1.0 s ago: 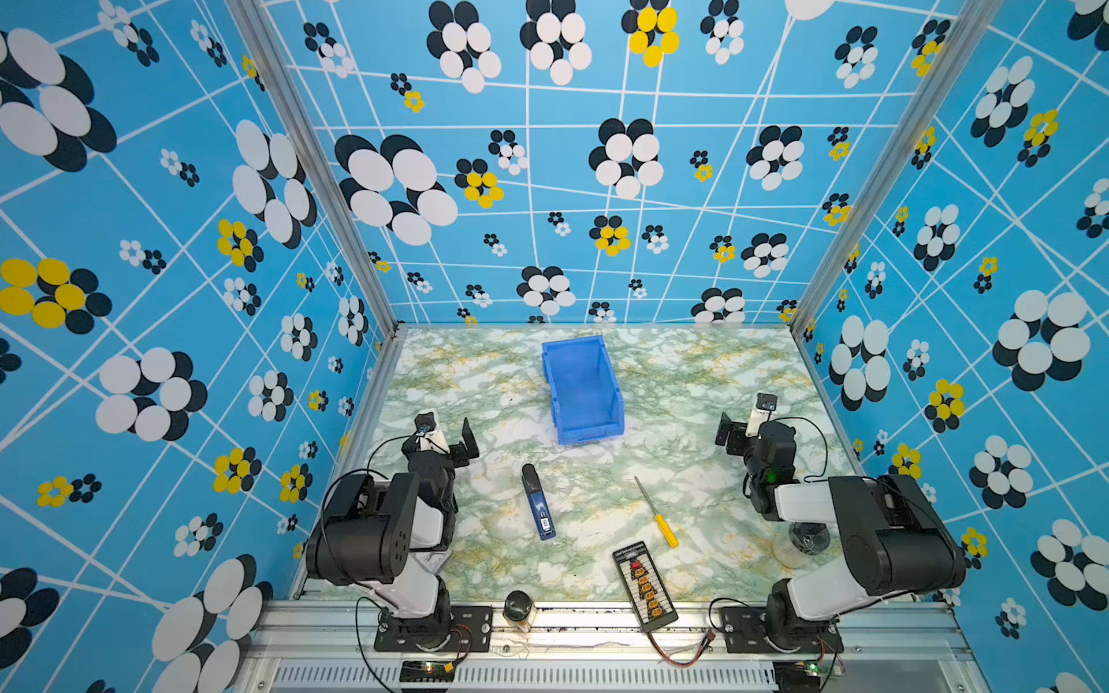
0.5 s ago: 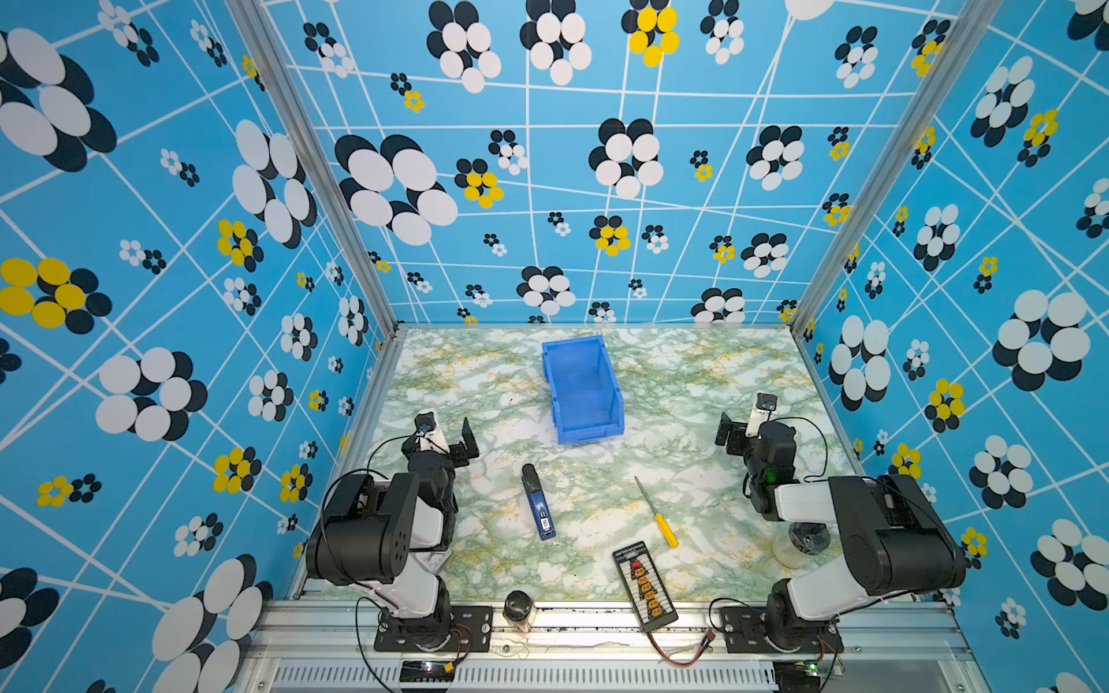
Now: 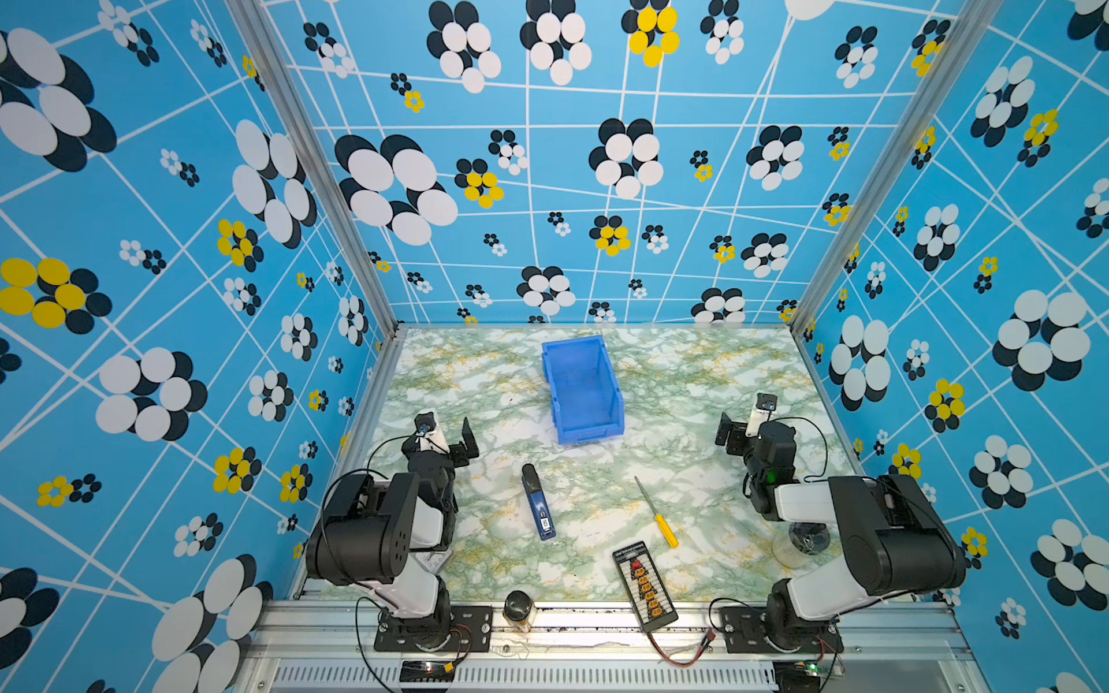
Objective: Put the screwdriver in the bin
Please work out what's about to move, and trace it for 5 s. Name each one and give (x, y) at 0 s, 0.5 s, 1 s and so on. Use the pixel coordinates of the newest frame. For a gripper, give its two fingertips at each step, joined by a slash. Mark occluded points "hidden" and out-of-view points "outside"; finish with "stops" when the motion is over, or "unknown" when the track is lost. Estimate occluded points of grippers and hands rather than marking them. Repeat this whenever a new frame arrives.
left gripper: (430, 426)/(468, 419) (435, 423)/(473, 418) (448, 399)/(480, 398) (472, 386)/(490, 393) (515, 385)/(522, 402) (516, 378)/(523, 395) (516, 378)/(523, 395) (509, 374)/(515, 392) (499, 370)/(506, 384) stops
right gripper: (723, 414)/(759, 423) (723, 414)/(761, 423) (729, 379)/(759, 389) (672, 472)/(689, 462) (656, 531)/(679, 520) (653, 534)/(676, 523) (659, 530)/(671, 525) (650, 497)/(662, 492) (595, 419)/(607, 417) (575, 405)/(587, 403) (575, 411)/(587, 409)

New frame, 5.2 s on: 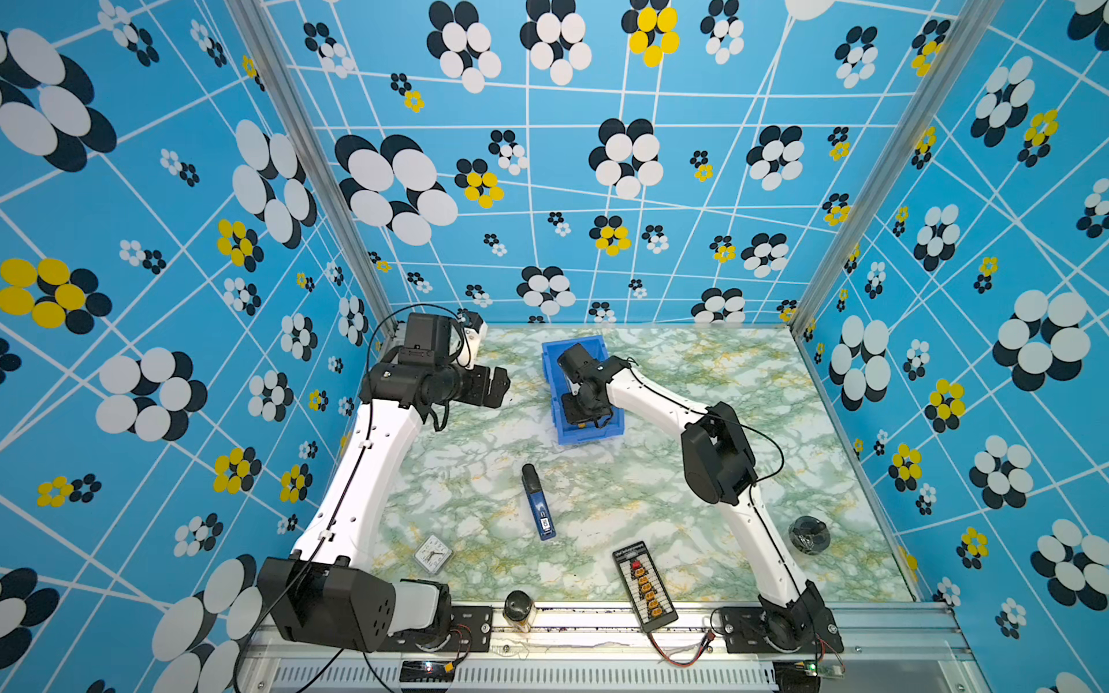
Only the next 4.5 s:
left gripper: (502, 369)/(509, 383) (500, 368)/(507, 382) (471, 368)/(485, 374) (444, 397)/(466, 395) (434, 415)/(465, 410) (439, 421)/(476, 418) (443, 423)/(481, 420) (438, 424)/(475, 420) stops
right gripper: (575, 414)/(587, 412) (571, 401)/(591, 398) (608, 383)/(630, 378) (676, 393)/(702, 394) (713, 404)/(744, 411) (727, 403)/(761, 414) (728, 414)/(764, 424) stops

